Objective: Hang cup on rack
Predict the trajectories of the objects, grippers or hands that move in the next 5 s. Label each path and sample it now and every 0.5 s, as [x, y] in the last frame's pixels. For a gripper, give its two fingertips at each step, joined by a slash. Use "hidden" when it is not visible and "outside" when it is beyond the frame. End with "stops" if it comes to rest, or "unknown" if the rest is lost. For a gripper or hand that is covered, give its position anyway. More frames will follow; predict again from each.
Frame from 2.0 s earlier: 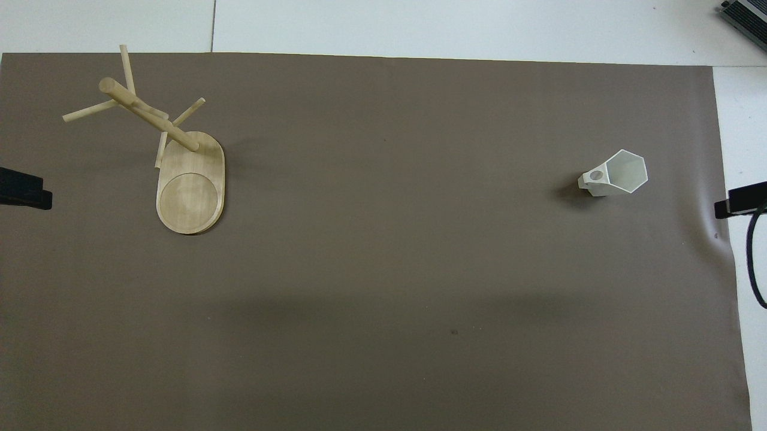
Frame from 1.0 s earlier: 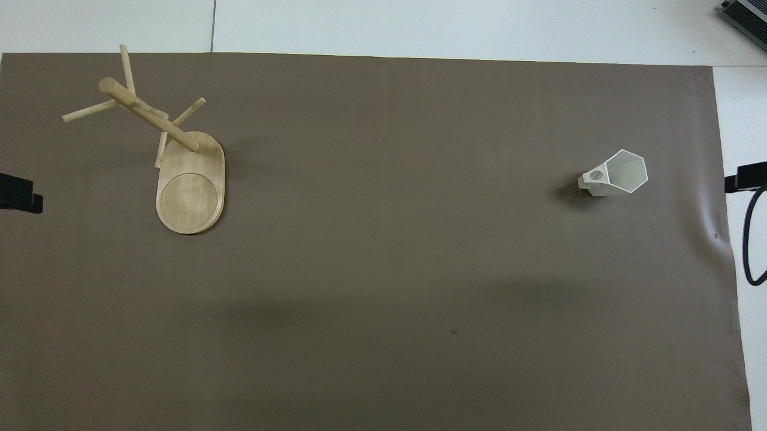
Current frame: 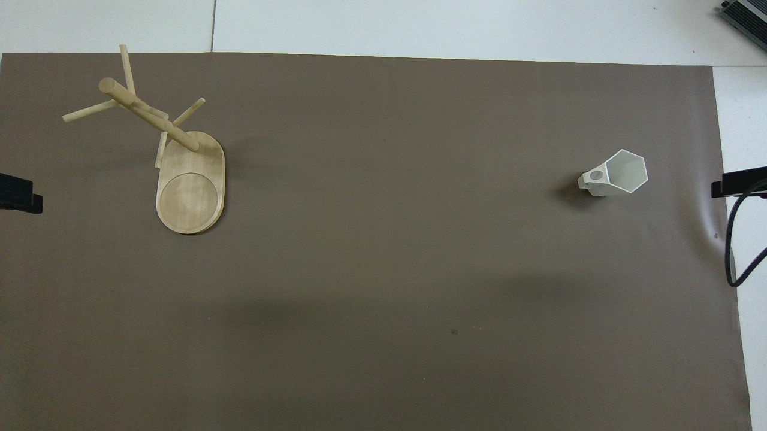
white hexagonal cup: [615, 174] [615, 174] [615, 174] [615, 174] [615, 174] [615, 174] [618, 171] [615, 175] [630, 169] [618, 167] [534, 148]
robot's right gripper: outside/[717, 189] [739, 178]/[685, 183] [700, 163]/[652, 170] [674, 161]/[630, 164] [665, 164]/[626, 167] [654, 167]/[632, 169] [642, 168]/[640, 168] [641, 171]/[639, 171] [662, 164]/[660, 164] [632, 163]/[630, 162] [569, 144]/[567, 144]

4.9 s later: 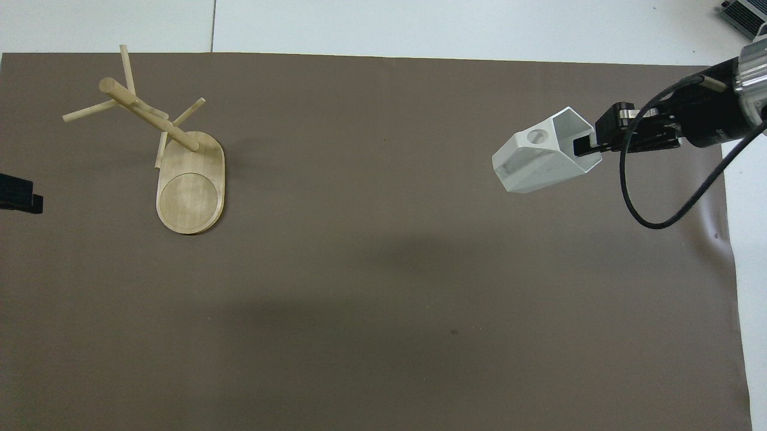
white hexagonal cup: [546, 151] [476, 133] [441, 125] [339, 128] [302, 136] [275, 154] [257, 154] stops
robot's left gripper: [32, 204]/outside [33, 202]/outside [92, 182]/[31, 217] [141, 148]/[108, 213] [174, 136]/[160, 208] [211, 140]/[199, 210] [222, 150]/[210, 220] [221, 147]/[210, 218] [216, 132]/[211, 205] [229, 132]/[227, 205] [233, 140]/[235, 191]
robot's right gripper: [580, 147]/[578, 147] [505, 128]/[503, 127] [449, 125]/[448, 124] [379, 127]/[377, 125] [348, 147]/[347, 146] [332, 156]/[330, 155] [316, 157]/[314, 156] stops

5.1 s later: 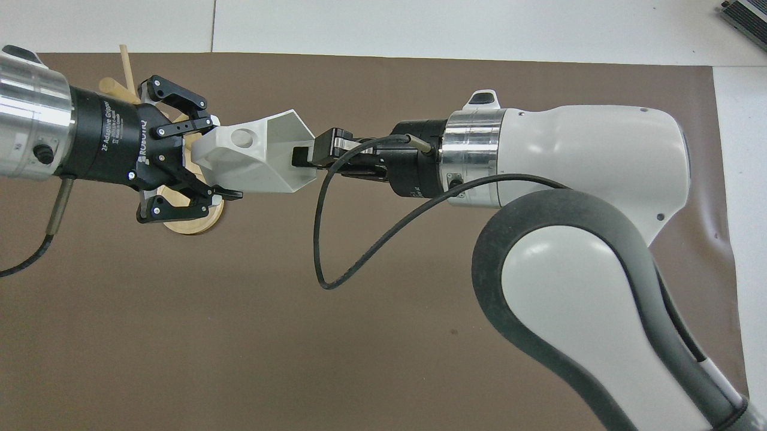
white hexagonal cup: [255, 153] [254, 152] [239, 137] [227, 118] [213, 112] [209, 115] [206, 129] [202, 127] [192, 121] [182, 120] [171, 122]
robot's left gripper: [233, 140]/[234, 191] [231, 140]/[233, 191] [215, 127]/[221, 178] [206, 122]/[220, 167] [187, 122]/[212, 155] [187, 136]/[215, 160] [189, 149]/[217, 167] [186, 147]/[215, 158] [176, 146]/[206, 152] [176, 149]/[205, 150] [169, 150]/[197, 149]
robot's right gripper: [315, 155]/[313, 154] [314, 155]/[312, 154] [326, 162]/[300, 150] [350, 161]/[309, 142] [443, 124]/[402, 111] [565, 125]/[521, 120] [674, 151]/[622, 154] [743, 179]/[685, 179] outside/[711, 200] outside/[706, 208] [766, 219]/[704, 212]

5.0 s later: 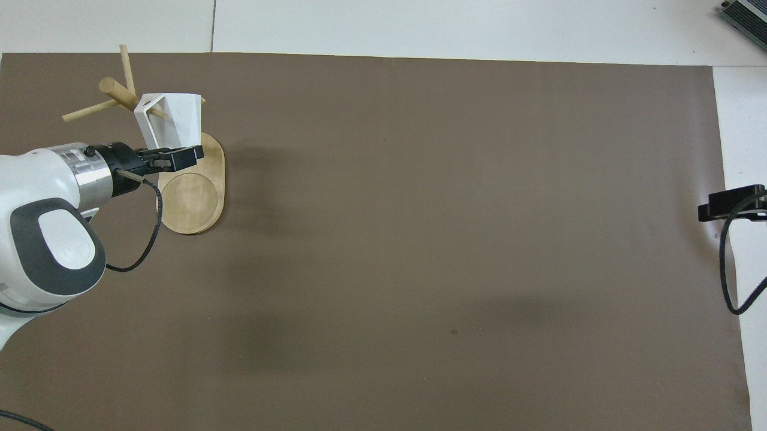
robot's left gripper: [169, 150]/[197, 149] [167, 151]/[195, 149] [157, 152]/[197, 149] [149, 153]/[190, 152] [129, 157]/[175, 165] [133, 164]/[170, 202] [155, 192]/[160, 249] [153, 203]/[123, 254] [141, 211]/[93, 247] [88, 204]/[20, 216] [65, 192]/outside
robot's right gripper: [766, 219]/[704, 212] [763, 210]/[702, 204] [760, 202]/[699, 193] [758, 207]/[698, 199] stops

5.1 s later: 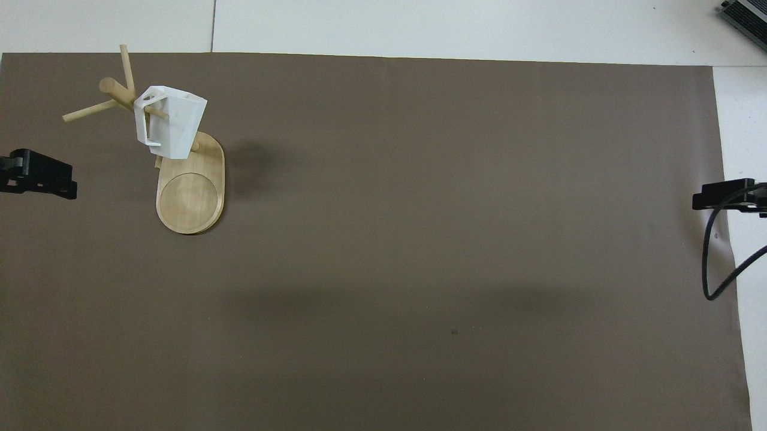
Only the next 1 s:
robot's left gripper: [66, 190]/outside [49, 191]/outside [44, 192]/outside

